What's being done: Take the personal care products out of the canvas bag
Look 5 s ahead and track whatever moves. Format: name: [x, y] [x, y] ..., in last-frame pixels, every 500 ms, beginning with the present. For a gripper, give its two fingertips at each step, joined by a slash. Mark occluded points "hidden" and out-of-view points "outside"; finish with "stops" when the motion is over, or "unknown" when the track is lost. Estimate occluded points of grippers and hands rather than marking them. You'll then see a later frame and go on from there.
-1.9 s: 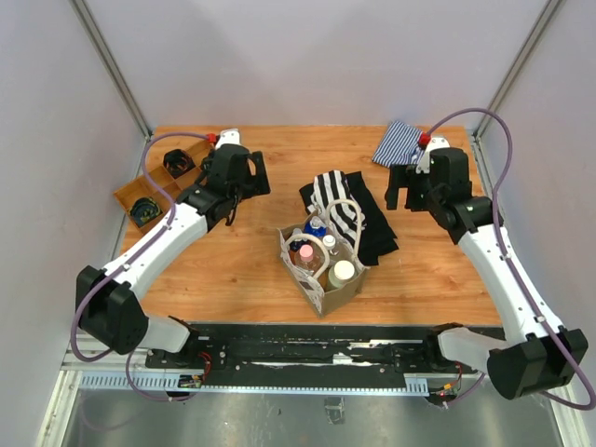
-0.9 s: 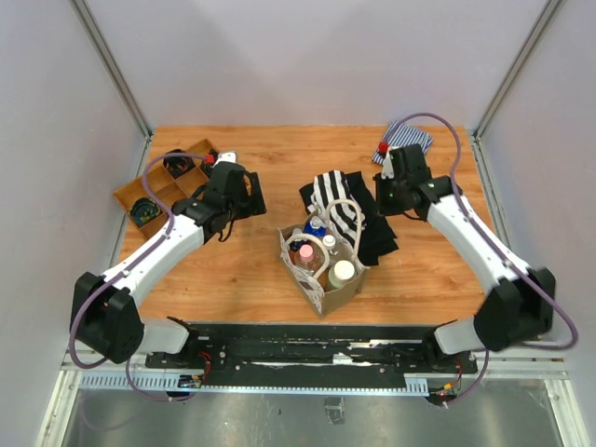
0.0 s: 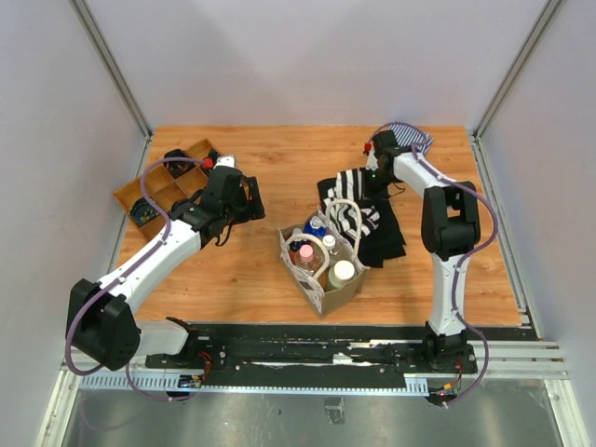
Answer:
black and white striped garment: [364, 217] [419, 232] [444, 243] [457, 243] [473, 243] stops
blue striped folded cloth: [402, 147] [402, 147] [402, 147] [402, 147] [402, 147] [402, 147] [405, 149] [419, 158] [427, 165] stops
robot's left gripper: [235, 213]/[262, 207] [235, 214]/[263, 209] [237, 216]/[263, 212] [237, 216]/[264, 212] [236, 216]/[262, 212] [232, 218]/[259, 214] [229, 217]/[257, 212] [233, 212]/[259, 207] [260, 199]/[282, 198] [270, 211]/[292, 207] [300, 233]/[303, 233]
robot's right gripper: [362, 209]/[363, 209] [443, 227]/[443, 227] [432, 229]/[433, 229] [451, 240]/[452, 240] [439, 203]/[440, 203] [392, 155]/[393, 155] [401, 161]/[401, 161] [439, 179]/[439, 179] [373, 166]/[383, 164] [355, 205]/[361, 203] [346, 216]/[362, 208]

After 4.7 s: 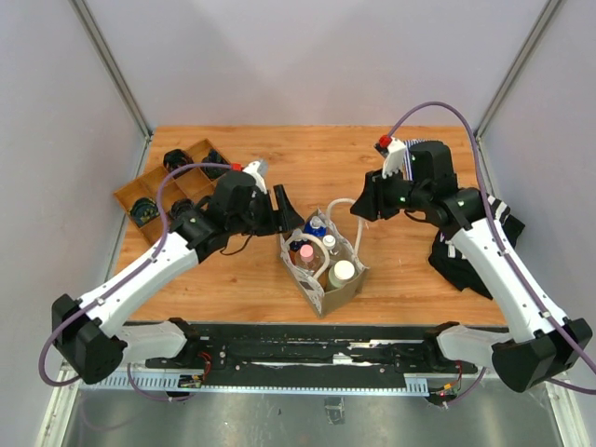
patterned canvas bag: [323, 264] [323, 264] [326, 241] [334, 226] stops
clear bottle with white cap: [332, 251] [332, 251] [332, 231] [340, 212] [340, 211] [340, 211] [340, 211] [342, 203] [364, 198] [399, 214] [410, 224]
orange bottle with blue top: [315, 236] [315, 236] [307, 225] [315, 208] stops
orange bottle with dark blue top: [298, 247] [298, 247] [301, 240] [311, 224] stops
pale green bottle with cream cap: [341, 277] [341, 277] [353, 245] [365, 220] stops
clear bottle with pink cap: [306, 262] [308, 261] [321, 249] [338, 227] stops
robot's left gripper: [283, 225]/[304, 222] [302, 226]/[302, 226] [281, 187]/[281, 187] [282, 189]/[282, 189] [285, 199]/[285, 199] [286, 203]/[286, 203] [286, 205]/[286, 205] [286, 206]/[286, 206] [284, 204]/[284, 204] [307, 174]/[308, 174] [311, 190]/[313, 191]
robot's right gripper: [351, 210]/[360, 205] [346, 216]/[347, 216] [353, 175]/[355, 175] [347, 164]/[370, 157] [334, 200]/[349, 194] [328, 199]/[337, 194] [332, 201]/[340, 197] [336, 194]/[344, 189] [371, 144]/[382, 141] [423, 167]/[434, 166] [413, 203]/[423, 203]

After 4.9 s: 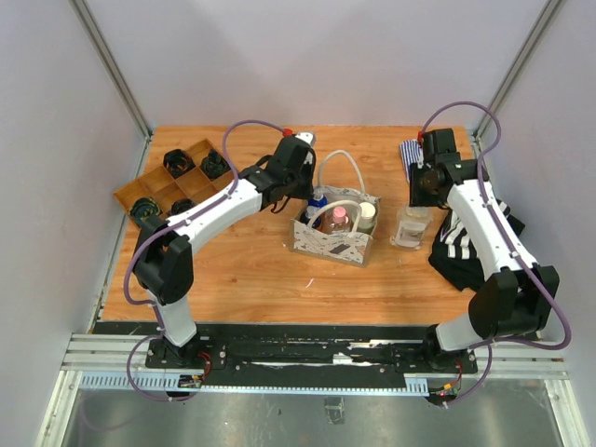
orange bottle with blue top: [315, 208] [315, 208] [315, 208] [315, 208] [314, 207] [313, 206] [308, 183] [279, 159] [265, 192] [266, 220] [269, 230]
robot's left gripper: [312, 191]/[313, 191] [304, 194]/[318, 196] [297, 190]/[313, 193] [308, 190]/[322, 195] [313, 193]/[325, 198] [312, 191]/[320, 194] [309, 162]/[318, 164] [272, 117]/[283, 118] [261, 161]/[271, 162] [262, 195]/[271, 195] [264, 211]/[272, 211]
robot's right gripper: [414, 203]/[424, 203] [402, 203]/[427, 204] [400, 205]/[427, 206] [399, 205]/[427, 207] [399, 205]/[427, 207] [400, 206]/[428, 208] [393, 191]/[426, 187] [354, 201]/[377, 194] [351, 212]/[372, 205] [358, 219]/[373, 213] [358, 210]/[374, 205]

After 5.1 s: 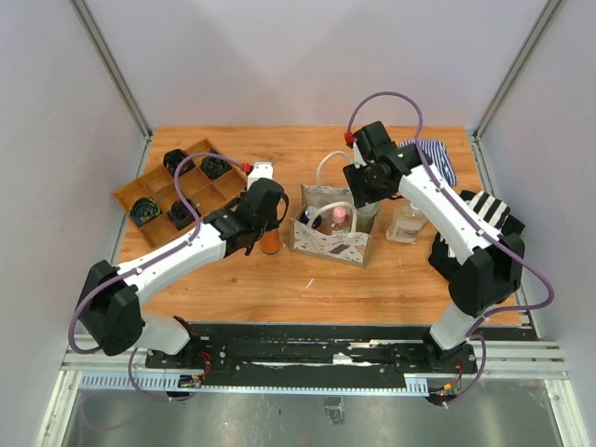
orange bottle with dark blue top: [311, 223] [315, 222] [315, 222] [315, 222] [315, 222] [315, 222] [315, 222] [313, 221] [310, 186] [283, 168] [261, 203]
pale green bottle with cream cap: [367, 214] [389, 169] [413, 172] [405, 195] [401, 199] stops
robot's left gripper: [263, 212]/[272, 212] [257, 194]/[281, 195] [299, 147]/[324, 152] [314, 184]/[336, 191] [311, 200]/[332, 208] [308, 208]/[328, 215] [315, 205]/[327, 210] [317, 206]/[322, 208] [316, 164]/[322, 166] [284, 136]/[291, 137] [258, 178]/[264, 178]
robot's right gripper: [359, 204]/[375, 198] [390, 144]/[410, 141] [414, 155]/[433, 154] [399, 182]/[415, 182] [389, 185]/[418, 185] [389, 190]/[419, 190] [389, 190]/[420, 190] [389, 190]/[420, 190] [395, 185]/[429, 183] [366, 176]/[394, 168] [340, 209]/[361, 199]

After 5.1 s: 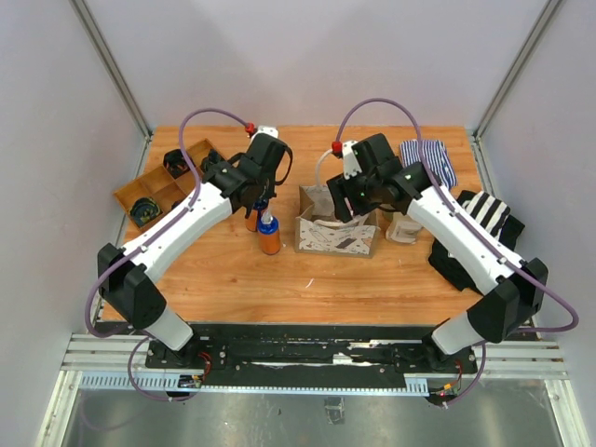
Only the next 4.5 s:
orange bottle with dark blue top: [255, 212] [257, 220] [254, 224] stops
clear bottle with pink cap: hidden hidden hidden [344, 219] [339, 207] [325, 179] [304, 192] [287, 211] [291, 221] [290, 221]
robot's left gripper: [259, 186]/[264, 186] [259, 198]/[264, 198] [253, 203]/[259, 203] [240, 199]/[265, 197] [235, 195]/[261, 193] [232, 192]/[259, 189] [231, 191]/[257, 187] [233, 194]/[259, 190] stops
robot's right gripper: [336, 216]/[356, 205] [332, 221]/[349, 212] [333, 219]/[351, 209] [335, 211]/[344, 206] [338, 209]/[347, 204] [327, 160]/[337, 155] [296, 162]/[305, 156] [277, 185]/[285, 179] [269, 205]/[290, 187] [289, 204]/[317, 183]

